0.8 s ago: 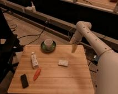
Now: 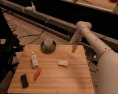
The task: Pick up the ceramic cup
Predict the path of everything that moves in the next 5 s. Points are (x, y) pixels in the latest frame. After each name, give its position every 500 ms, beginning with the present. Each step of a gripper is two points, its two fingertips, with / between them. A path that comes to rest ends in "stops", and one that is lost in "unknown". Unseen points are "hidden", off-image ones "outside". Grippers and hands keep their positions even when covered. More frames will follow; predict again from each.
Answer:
robot's right gripper: (72, 52)/(70, 43) (72, 52)/(70, 43) (72, 52)/(70, 43) (71, 51)/(69, 42) (61, 47)/(58, 37) (54, 46)/(52, 35) (51, 47)/(48, 37) (50, 49)/(47, 40) (50, 49)/(48, 42) (48, 47)/(48, 45) (47, 41)/(47, 41)

